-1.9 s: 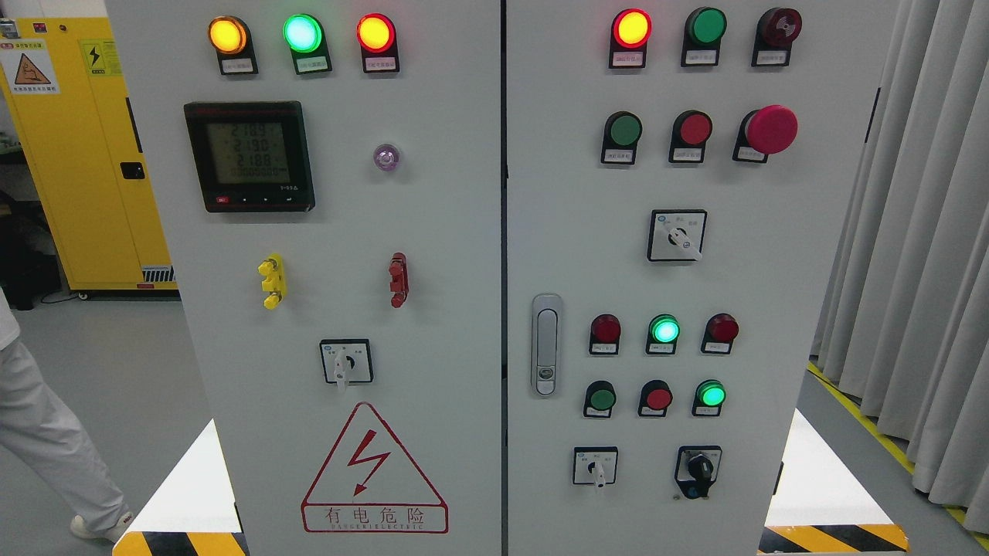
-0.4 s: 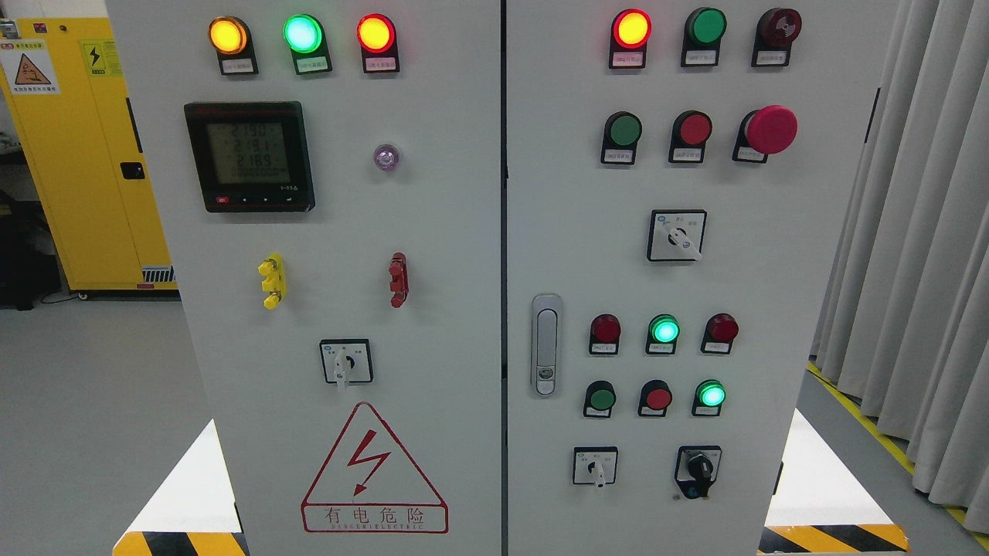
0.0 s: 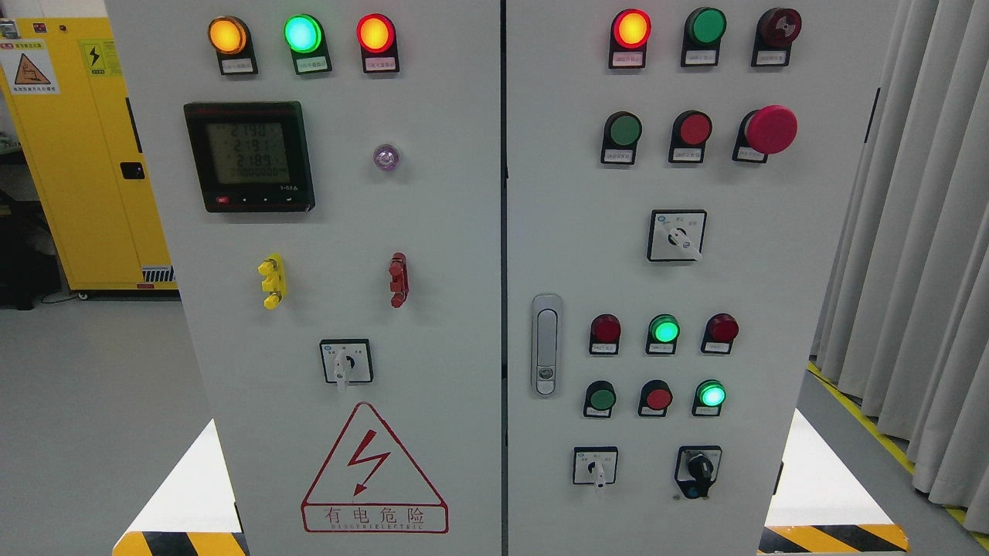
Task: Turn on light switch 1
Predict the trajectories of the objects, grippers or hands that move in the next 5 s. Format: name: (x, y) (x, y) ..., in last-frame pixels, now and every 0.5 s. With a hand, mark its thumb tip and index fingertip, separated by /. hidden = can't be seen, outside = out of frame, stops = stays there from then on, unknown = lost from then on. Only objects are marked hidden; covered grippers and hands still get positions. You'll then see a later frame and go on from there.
left robot hand: outside outside outside outside outside outside (286, 510)/(269, 519) (301, 486)/(283, 496) (318, 451)/(298, 461) (323, 423)/(301, 435) (321, 403)/(300, 415)

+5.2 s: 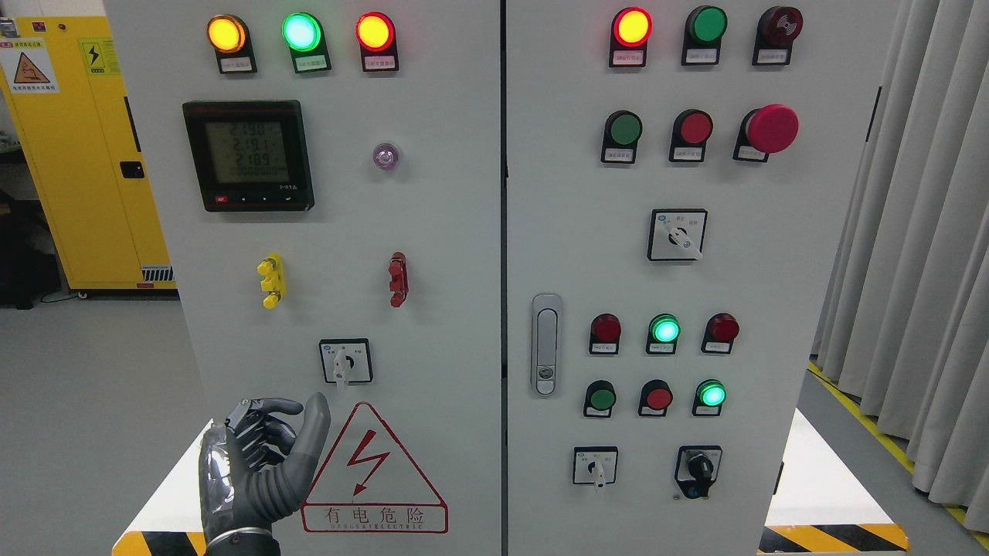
left robot hand: (320, 395)/(300, 408) (331, 385)/(307, 397) (337, 375)/(314, 388) (343, 373)/(319, 386) (349, 372)/(325, 385) (355, 371)/(331, 385) (355, 368)/(332, 383) stops

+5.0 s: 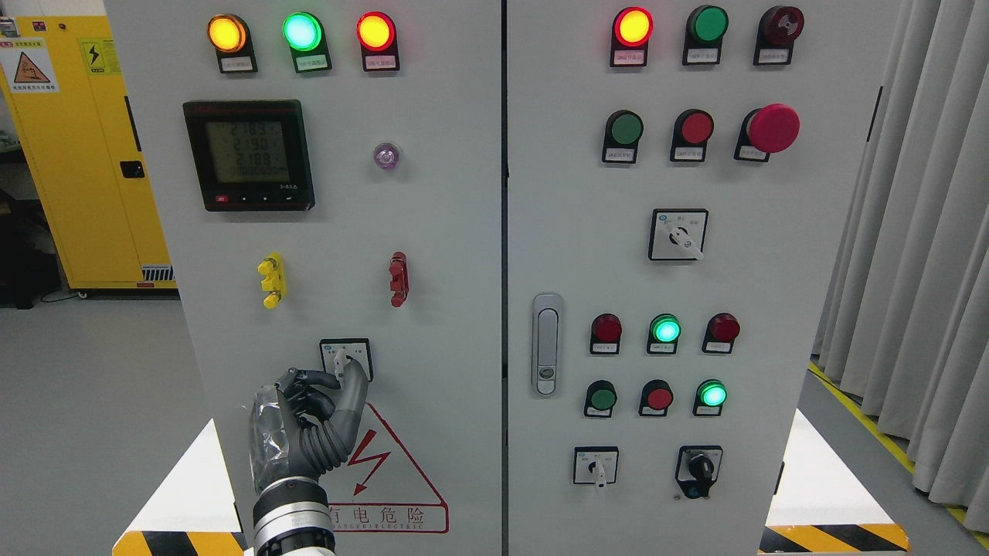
left robot hand: (354, 361)/(338, 383) (352, 360)/(338, 382) (351, 359)/(338, 382) (349, 358)/(338, 382) (347, 358)/(338, 382) (345, 358)/(337, 383) (349, 357)/(338, 383) (354, 356)/(340, 383) (353, 358)/(338, 386) (351, 367)/(336, 396) (345, 387)/(331, 414)

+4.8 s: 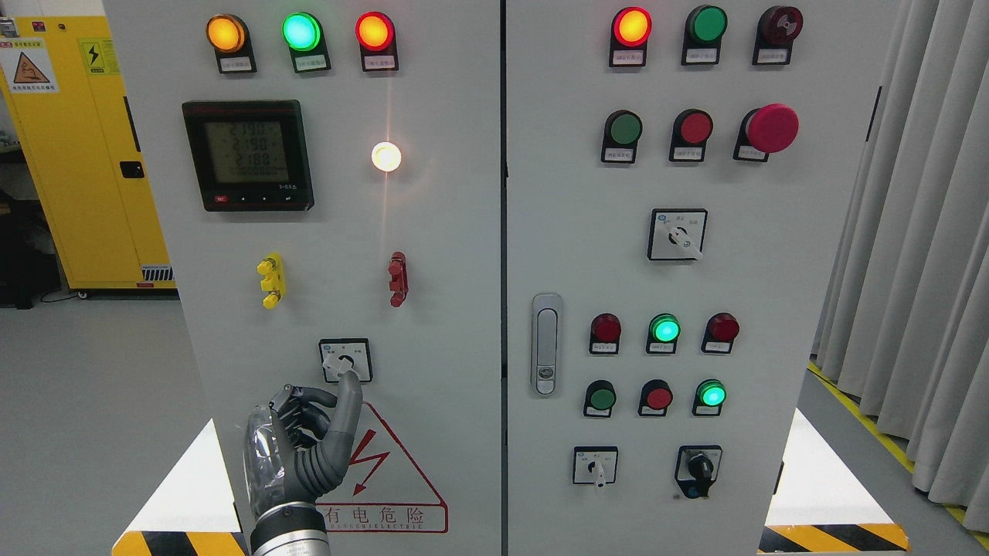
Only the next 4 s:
left robot hand: (349, 372)/(335, 402) (338, 411)/(324, 436) (324, 503)/(311, 510) outside outside outside outside outside outside

